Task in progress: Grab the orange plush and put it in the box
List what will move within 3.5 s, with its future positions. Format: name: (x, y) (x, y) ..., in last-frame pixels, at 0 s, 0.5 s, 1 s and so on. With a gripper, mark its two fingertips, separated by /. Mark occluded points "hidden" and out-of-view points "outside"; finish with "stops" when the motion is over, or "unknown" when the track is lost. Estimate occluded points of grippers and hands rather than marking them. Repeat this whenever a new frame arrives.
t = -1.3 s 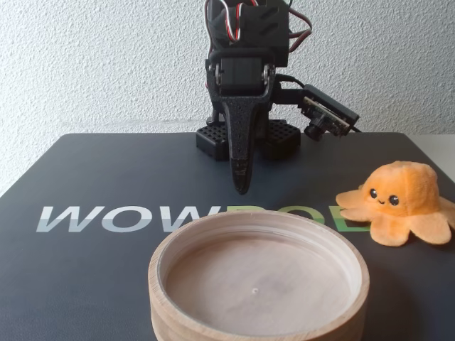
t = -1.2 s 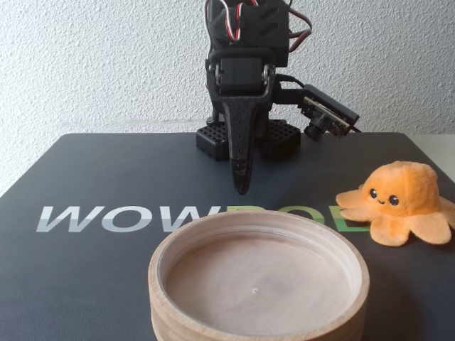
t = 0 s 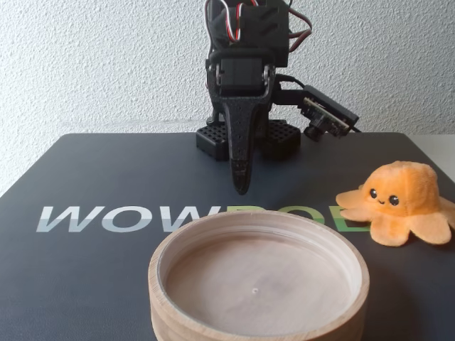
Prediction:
orange octopus plush: (400, 203) (404, 206) (417, 212) (403, 197) (337, 236) (271, 276) (257, 283) (257, 283)
black robot gripper: (242, 191)/(242, 194) (327, 184)/(369, 164) (395, 188)/(454, 149) (395, 179)/(409, 185) (326, 170)/(338, 163) (257, 161)/(267, 141) (251, 150)/(254, 143) (259, 147)/(261, 145)

